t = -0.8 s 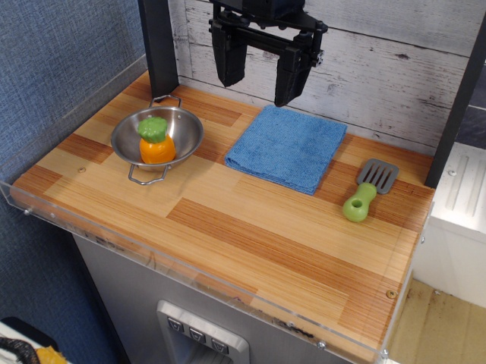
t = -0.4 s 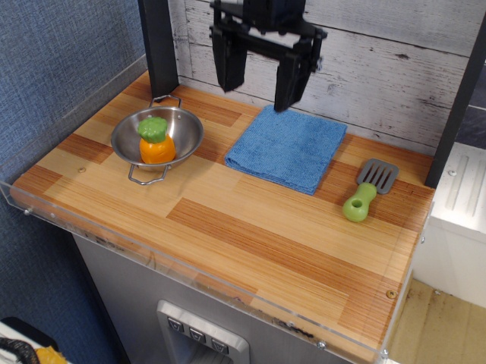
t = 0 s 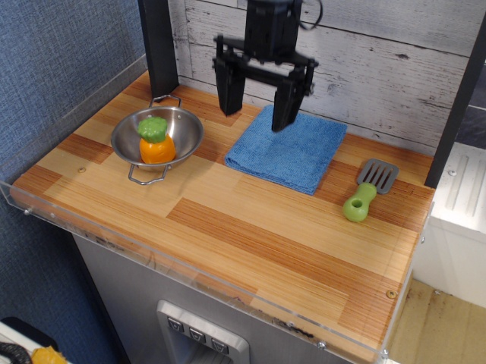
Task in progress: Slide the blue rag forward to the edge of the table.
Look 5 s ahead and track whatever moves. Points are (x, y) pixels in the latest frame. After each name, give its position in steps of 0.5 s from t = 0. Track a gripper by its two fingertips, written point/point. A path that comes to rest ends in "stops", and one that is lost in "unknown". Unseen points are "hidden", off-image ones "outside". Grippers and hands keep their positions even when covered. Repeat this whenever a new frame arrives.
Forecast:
blue folded rag: (287, 149) (287, 149) (287, 149) (287, 149) (287, 149) (288, 148) (290, 148) (290, 148) (290, 148) (284, 157) (267, 182)
black robot gripper: (229, 115)/(279, 131) (236, 140)/(283, 153) (242, 146)/(288, 159) (245, 145)/(289, 158) (249, 143)/(294, 156) (253, 148)/(298, 162) (256, 151)/(299, 165) (256, 151)/(299, 166) (256, 151)/(299, 167) (250, 158)/(293, 175) (231, 182)/(275, 200)

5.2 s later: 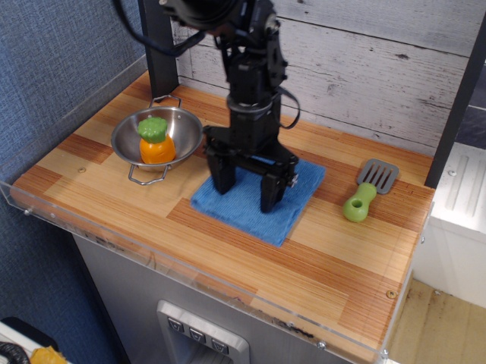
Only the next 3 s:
blue folded rag: (259, 193) (237, 218) (227, 233) (225, 236) (228, 232) (231, 229) (231, 229)
black robot gripper: (223, 193)/(267, 212) (200, 217)/(246, 237) (189, 231)/(234, 253) (188, 218)/(235, 239) (194, 186)/(244, 204) (197, 155)/(249, 171) (190, 124)/(242, 143)

